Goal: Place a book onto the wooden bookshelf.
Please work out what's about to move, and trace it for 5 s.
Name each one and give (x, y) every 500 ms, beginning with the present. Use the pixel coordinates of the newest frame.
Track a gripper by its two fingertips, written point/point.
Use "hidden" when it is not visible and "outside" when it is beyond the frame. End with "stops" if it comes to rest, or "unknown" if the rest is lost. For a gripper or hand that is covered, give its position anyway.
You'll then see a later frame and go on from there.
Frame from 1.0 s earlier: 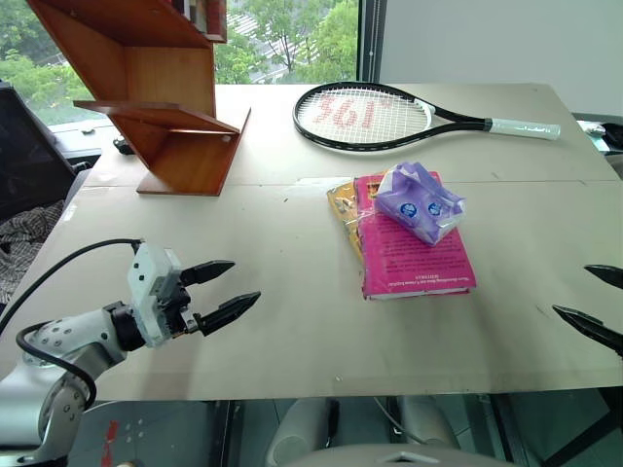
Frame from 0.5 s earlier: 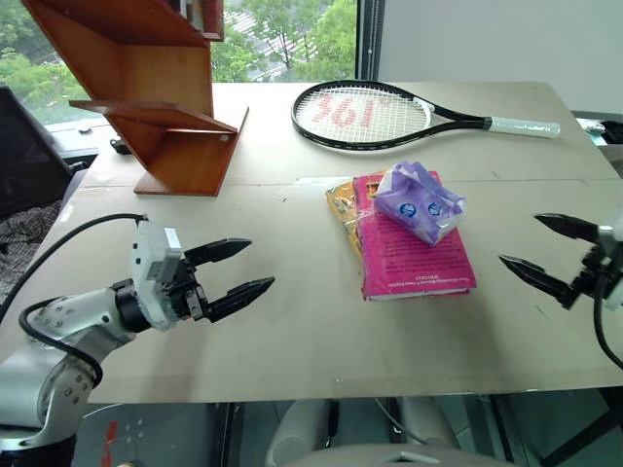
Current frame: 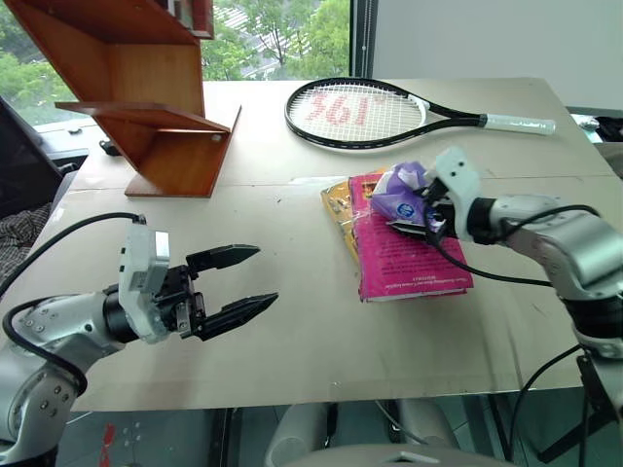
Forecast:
purple tissue pack: (414, 200) (462, 180) (535, 217) (535, 227) (536, 227) (540, 228) stops
pink book: (409, 233) (415, 234) (402, 233) (405, 233) (406, 234) (392, 236) (377, 237) (367, 238) (369, 238) (370, 237) (351, 221)
left gripper: (260, 249)/(279, 295) (266, 246)/(288, 294) (304, 238)/(320, 293) (301, 245)/(316, 298) (277, 259)/(294, 312) (263, 263)/(282, 308) (249, 266)/(270, 304) (242, 266)/(262, 295) (286, 253)/(297, 275) (331, 239)/(332, 255) (334, 219)/(329, 232)
right gripper: (411, 192)/(386, 224) (453, 183)/(442, 197) (527, 211)/(518, 223) (523, 203)/(508, 219) (461, 226)/(456, 231) (463, 227)/(456, 238) (466, 227)/(456, 245) (483, 241)/(470, 279) (485, 247)/(470, 295) (487, 253)/(470, 311) (481, 253)/(463, 318)

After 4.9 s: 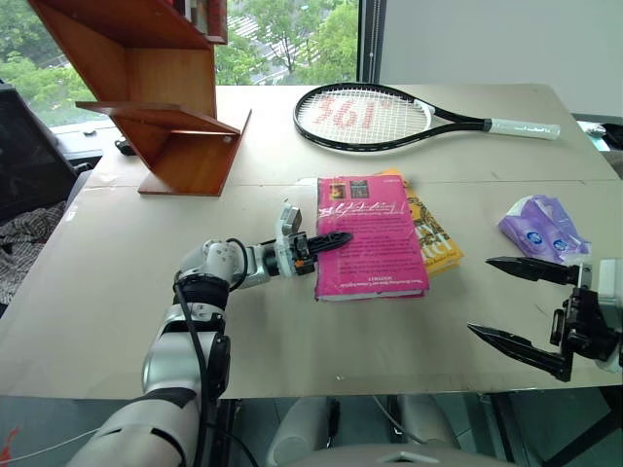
purple tissue pack: (543, 232) (545, 230) (548, 228) (538, 225) (528, 223) (529, 224) (530, 225) (537, 228) (541, 229) (538, 229) (535, 229)
pink book: (368, 236) (281, 158) (195, 80) (144, 74) (129, 82) (132, 89) (134, 91) (146, 90) (149, 89) (143, 91) (137, 92)
left gripper: (353, 235)/(348, 247) (257, 152)/(255, 173) (160, 68)/(163, 99) (155, 61)/(156, 90) (150, 67)/(150, 97) (95, 71)/(96, 107) (88, 56)/(98, 73) (213, 107)/(224, 109) (245, 131)/(261, 134) (241, 156)/(265, 167) (237, 180)/(270, 200)
right gripper: (485, 261)/(466, 325) (466, 224)/(449, 289) (448, 188)/(431, 252) (447, 179)/(422, 245) (452, 182)/(424, 247) (452, 180)/(424, 245) (450, 181)/(424, 246) (458, 178)/(429, 240) (468, 183)/(438, 242) (481, 195)/(450, 249) (494, 206)/(462, 255)

